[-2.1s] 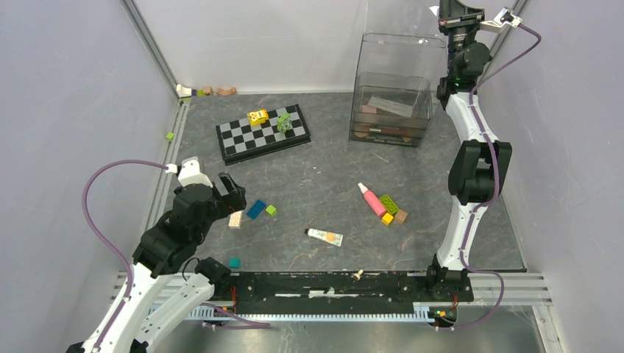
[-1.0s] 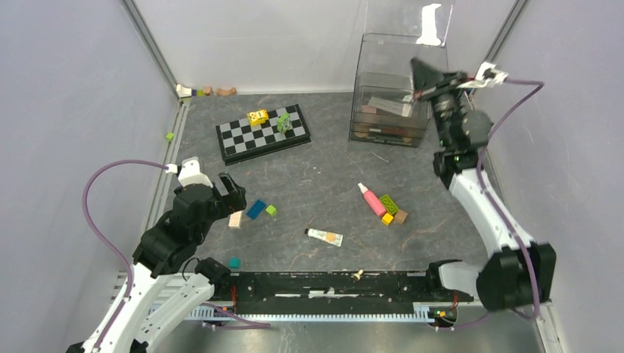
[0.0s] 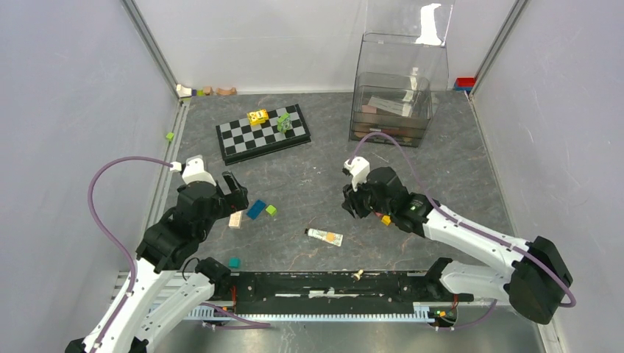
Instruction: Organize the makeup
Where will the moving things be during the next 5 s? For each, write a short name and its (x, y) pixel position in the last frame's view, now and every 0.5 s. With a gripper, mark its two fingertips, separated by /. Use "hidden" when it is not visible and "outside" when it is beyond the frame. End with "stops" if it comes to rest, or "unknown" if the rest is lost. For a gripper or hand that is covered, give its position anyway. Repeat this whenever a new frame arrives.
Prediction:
pink bottle with white cap: (372, 201) (372, 201) (372, 201) (372, 201) (372, 201) (372, 201) (370, 192) (376, 146) (385, 95) (378, 78) (371, 77)
robot's right gripper: (343, 204)/(349, 199) (366, 205)/(376, 197) (359, 196)/(369, 187) (361, 196)/(371, 187) (362, 201)/(371, 194) (362, 199)/(370, 192) (363, 197)/(369, 192) (370, 131)/(378, 126) (389, 69)/(399, 68) (380, 65)/(388, 64) (370, 69)/(378, 68)

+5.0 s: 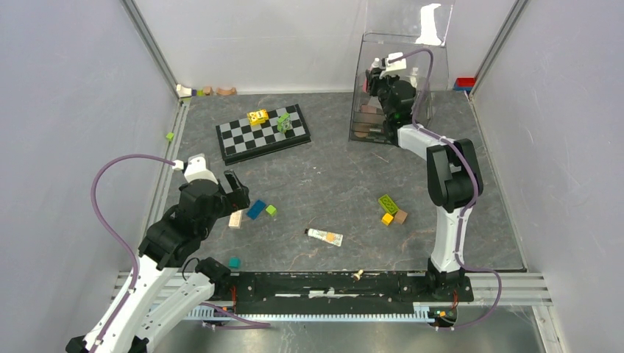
white and orange cream tube: (325, 237) (325, 237) (325, 237) (325, 237) (325, 237) (325, 237) (325, 237) (325, 237) (325, 237) (326, 235) (332, 222)
robot's left gripper: (218, 197)/(246, 189) (218, 197)/(246, 188) (218, 197)/(246, 188) (218, 197)/(246, 188) (217, 197)/(246, 188) (218, 197)/(247, 188) (275, 202)/(301, 211) (306, 208)/(316, 233) (311, 221)/(312, 247) (317, 222)/(317, 241) (321, 225)/(321, 232)
robot's right gripper: (369, 70)/(377, 68) (368, 75)/(376, 73) (368, 76)/(378, 73) (365, 74)/(381, 70) (378, 52)/(399, 48) (368, 111)/(387, 102) (359, 209)/(375, 202) (366, 209)/(383, 201) (370, 212)/(387, 203) (369, 219)/(385, 210) (380, 205)/(400, 197)

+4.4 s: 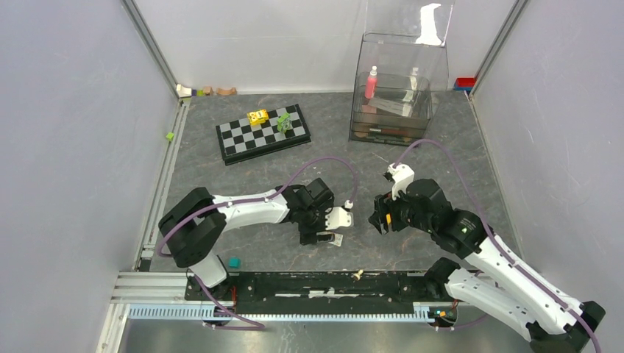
white and orange cream tube: (325, 237) (331, 224) (337, 210) (341, 203) (341, 205) (351, 192) (370, 169) (376, 139) (382, 108) (389, 77) (386, 78)
robot's left gripper: (315, 221)/(315, 243) (321, 226)/(321, 232) (326, 217)/(327, 223) (336, 202)/(338, 207) (335, 207)/(337, 211) (338, 202)/(344, 215) (318, 194)/(335, 217) (276, 192)/(302, 208) (264, 194)/(291, 208) stops
robot's right gripper: (369, 219)/(386, 210) (377, 207)/(396, 198) (384, 202)/(403, 203) (366, 190)/(377, 195) (352, 194)/(362, 198) (350, 195)/(350, 195) (376, 158)/(376, 158) (399, 90)/(399, 90) (397, 75)/(397, 75) (393, 67)/(393, 67) (388, 69)/(391, 69)

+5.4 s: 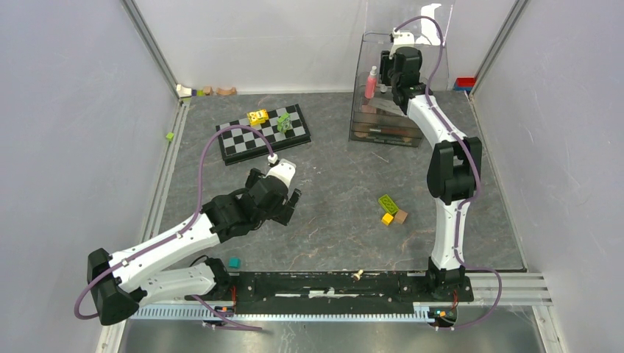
robot's left gripper: (260, 192)/(287, 206) (260, 192)/(287, 206) (251, 191)/(281, 198) (236, 201)/(266, 200) (227, 187)/(256, 184) (256, 158)/(286, 157) (244, 173)/(273, 173) (245, 183)/(274, 188) (249, 180)/(277, 185) (248, 180)/(276, 184) (233, 180)/(262, 182)
robot's right gripper: (384, 70)/(395, 69) (392, 51)/(405, 50) (416, 69)/(431, 70) (411, 141)/(425, 142) (407, 159)/(422, 160) (408, 158)/(424, 159) (410, 140)/(426, 142) (422, 128)/(438, 131) (412, 125)/(429, 128) (412, 118)/(431, 119) (413, 111)/(433, 110)

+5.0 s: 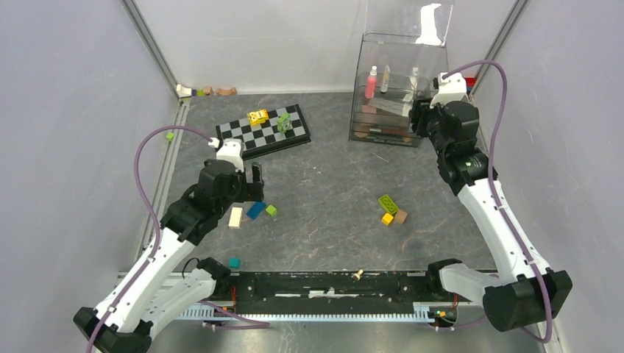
clear hinged organizer lid: (408, 18) (408, 18) (408, 18) (408, 17) (408, 16) (409, 14) (409, 14) (409, 15) (410, 22) (410, 36) (407, 52)
robot's left gripper: (232, 180)/(262, 182) (235, 174)/(265, 176) (239, 165)/(269, 168) stops
robot's right gripper: (412, 111)/(432, 110) (406, 99)/(426, 99) (444, 22)/(468, 29) outside outside outside outside outside/(462, 14) (464, 10)/(456, 34) (449, 24)/(442, 44) (441, 48)/(436, 66)

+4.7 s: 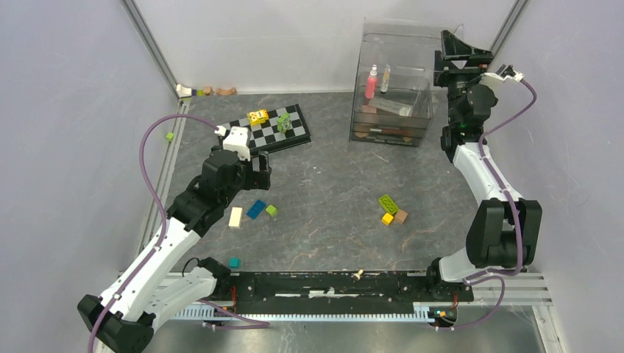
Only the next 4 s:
clear hinged organizer lid: (409, 45) (405, 58) (402, 69) (401, 73) stops
robot's left gripper: (239, 165)/(269, 168) (241, 165)/(270, 169) (242, 165)/(271, 170) (243, 166)/(272, 171) (244, 167)/(273, 172) (247, 168)/(275, 174) (248, 170)/(277, 176) (242, 176)/(271, 182) (227, 188)/(256, 192)
robot's right gripper: (445, 32)/(439, 51) (433, 71)/(429, 88) (424, 98)/(422, 114) (417, 106)/(418, 119) (409, 112)/(411, 121) (400, 125)/(403, 135) (395, 132)/(400, 141) (403, 148)/(422, 153) (417, 188)/(442, 197)

